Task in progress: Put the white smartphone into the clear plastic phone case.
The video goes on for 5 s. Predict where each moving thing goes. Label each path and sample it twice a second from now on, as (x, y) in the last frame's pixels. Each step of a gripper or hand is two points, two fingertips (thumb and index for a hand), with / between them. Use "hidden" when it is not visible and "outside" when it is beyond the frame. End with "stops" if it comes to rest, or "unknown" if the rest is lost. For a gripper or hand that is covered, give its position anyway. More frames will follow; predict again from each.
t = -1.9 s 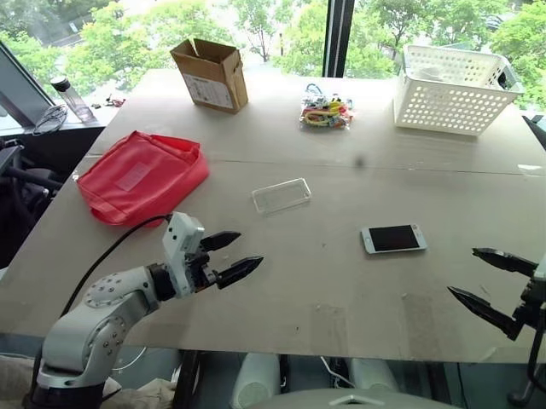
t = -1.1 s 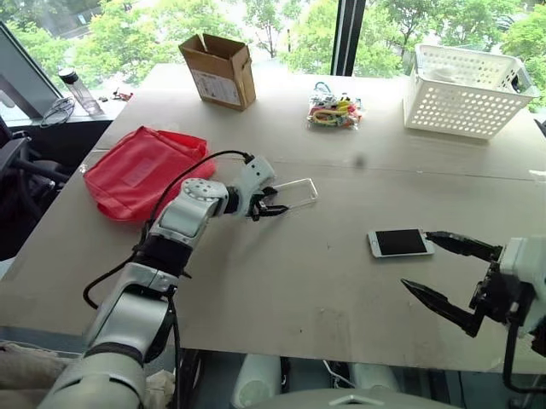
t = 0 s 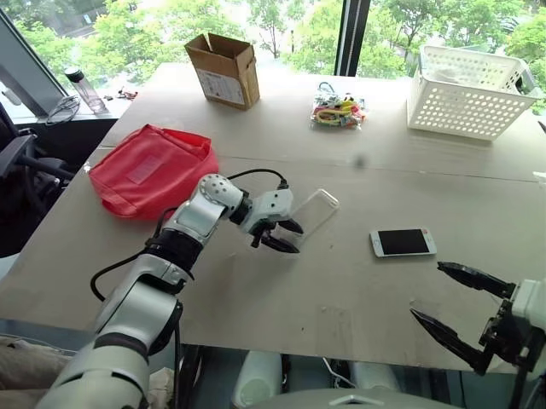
clear plastic phone case: (308, 218) (340, 207) (352, 218) (353, 219) (322, 233) (314, 235) (313, 235) (312, 236) (311, 235) stops
white smartphone: (403, 242) (407, 242) (407, 242) (405, 241) (401, 240) (406, 242) (407, 243) (407, 244) (396, 246) (377, 245) (367, 245)
left gripper: (304, 233)/(299, 252) (362, 211)/(367, 217) (332, 196)/(329, 218) (331, 208)/(331, 217) (307, 239)/(308, 244) (301, 239)/(305, 251) (297, 232)/(305, 255) (293, 225)/(305, 259) (287, 226)/(301, 262) (277, 230)/(290, 265) (268, 235)/(283, 272)
right gripper: (437, 263)/(409, 308) (430, 268)/(402, 314) (430, 269)/(400, 312) (443, 279)/(407, 322) (435, 257)/(403, 299) (431, 236)/(409, 276) (429, 233)/(419, 269) (426, 229)/(429, 262) (407, 233)/(414, 269) (370, 227)/(380, 267) (349, 228)/(361, 266)

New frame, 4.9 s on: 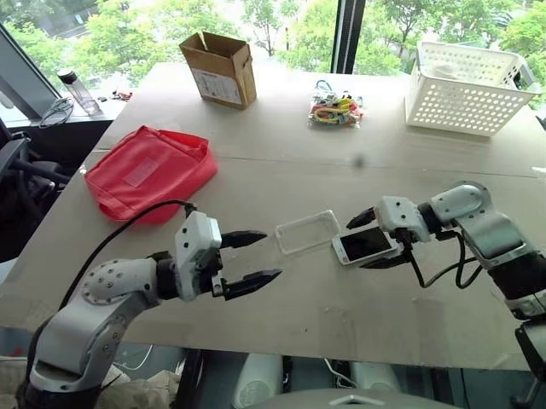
clear plastic phone case: (308, 232) (311, 230) (313, 229) (321, 230) (348, 242) stops
white smartphone: (365, 245) (374, 246) (388, 245) (404, 238) (403, 233) (381, 236) (359, 238) (352, 239) stops
left gripper: (268, 235)/(282, 271) (267, 234)/(284, 274) (279, 233)/(296, 274) (317, 243)/(318, 247) (342, 253)/(342, 258) (309, 249)/(314, 266) (275, 245)/(287, 274) (262, 244)/(276, 278) (263, 245)/(277, 279) (264, 247)/(277, 281) (269, 245)/(281, 278)
right gripper: (346, 227)/(358, 267) (363, 231)/(372, 265) (383, 232)/(389, 261) (404, 227)/(399, 256) (404, 222)/(399, 252) (381, 223)/(379, 253) (357, 224)/(358, 253) (348, 225)/(350, 251) (346, 227)/(347, 247) (345, 228)/(345, 242) (334, 235)/(335, 241)

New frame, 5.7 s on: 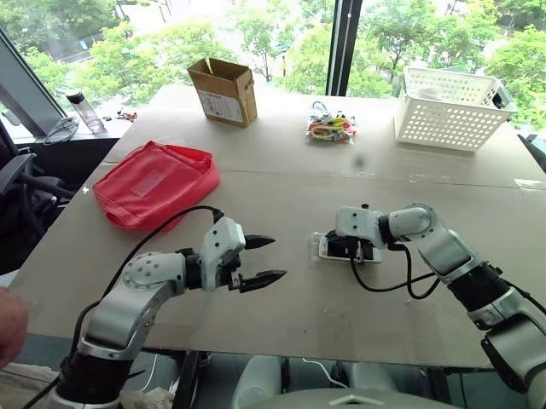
clear plastic phone case: (342, 248) (341, 247) (344, 245) (345, 243) (345, 243) (345, 243) (345, 243) (345, 243) (338, 236) stops
white smartphone: (350, 248) (350, 246) (353, 244) (354, 242) (353, 242) (353, 241) (353, 241) (352, 240) (339, 234) stops
left gripper: (276, 240)/(288, 272) (279, 238)/(293, 270) (273, 250)/(285, 283) (267, 253)/(278, 287) (264, 255)/(276, 288) (264, 256)/(276, 290) (273, 241)/(285, 269) (304, 240)/(305, 244) (304, 233)/(304, 236) (310, 232)/(311, 235) (324, 230)/(325, 233)
right gripper: (325, 236)/(328, 241) (334, 216)/(334, 222) (352, 272)/(354, 276) (354, 263)/(356, 268) (334, 258)/(336, 263) (323, 250)/(325, 254) (358, 224)/(360, 228) (404, 234)/(404, 239) (374, 232)/(375, 236) (362, 231)/(363, 235) (355, 226)/(356, 230)

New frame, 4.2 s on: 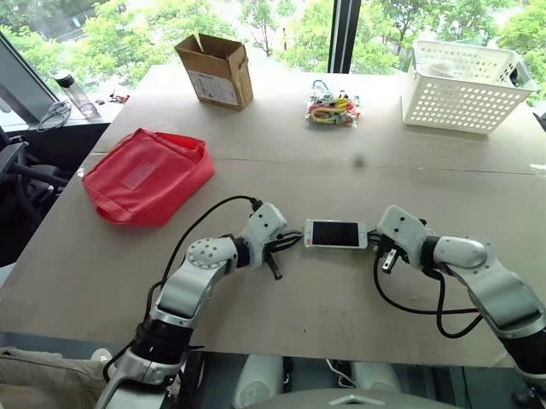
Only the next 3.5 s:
left gripper: (302, 233)/(303, 236) (316, 231)/(317, 234) (324, 233)/(324, 236) (323, 238)/(324, 241) (326, 234)/(326, 238) (312, 229)/(314, 232) (270, 214)/(283, 223) (231, 208)/(260, 228)
right gripper: (367, 233)/(368, 238) (359, 229)/(360, 233) (353, 227)/(354, 231) (350, 232)/(351, 236) (350, 251)/(351, 255) (352, 218)/(352, 222) (384, 193)/(372, 207) (425, 228)/(398, 257)
human hand: outside outside outside (2, 354)/(8, 297) outside (2, 388)/(4, 335) outside outside

